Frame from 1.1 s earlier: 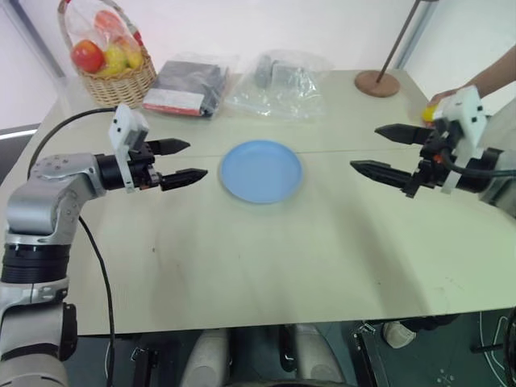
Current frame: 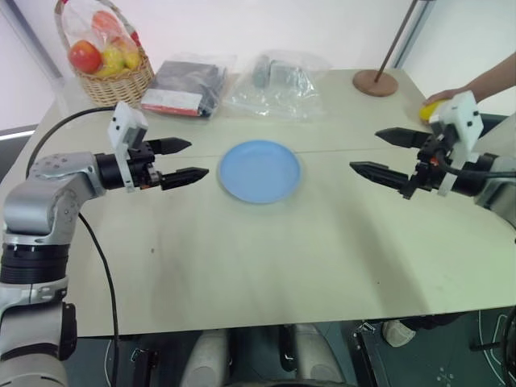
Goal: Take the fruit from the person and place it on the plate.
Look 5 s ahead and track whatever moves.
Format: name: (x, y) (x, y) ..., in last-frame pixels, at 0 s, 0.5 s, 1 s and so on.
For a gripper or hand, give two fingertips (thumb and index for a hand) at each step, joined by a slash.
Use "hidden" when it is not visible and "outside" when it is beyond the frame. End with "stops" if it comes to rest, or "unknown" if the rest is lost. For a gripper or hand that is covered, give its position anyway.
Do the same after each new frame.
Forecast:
yellow-green mango: (439, 112) (358, 90) (276, 68) (272, 68) (268, 67) (269, 64) (268, 58) (266, 49) (263, 107) (262, 152) (264, 160)
left gripper: (192, 143)/(209, 171) (193, 143)/(210, 171) (194, 142)/(211, 170) (194, 140)/(212, 167) (194, 137)/(213, 164) (194, 138)/(214, 164) (191, 137)/(212, 164) (189, 135)/(210, 162) (185, 144)/(204, 171) (183, 157)/(200, 185) (185, 169)/(200, 197)
right gripper: (375, 134)/(350, 164) (375, 135)/(350, 165) (369, 131)/(344, 159) (329, 108)/(311, 125) (289, 84)/(278, 91) (261, 73)/(252, 75) (251, 70)/(240, 72) (250, 67)/(242, 70) (252, 120)/(243, 128) (255, 157)/(246, 170) (257, 158)/(248, 174)
human hand: (424, 103)/(423, 110) (345, 72)/(339, 80) (266, 41)/(255, 49) (264, 39)/(251, 48) (261, 38)/(247, 47) (261, 33)/(248, 42) (260, 26)/(246, 36) (290, 22)/(280, 26) (406, 94)/(400, 83) (437, 139)/(431, 126) (437, 139)/(431, 127)

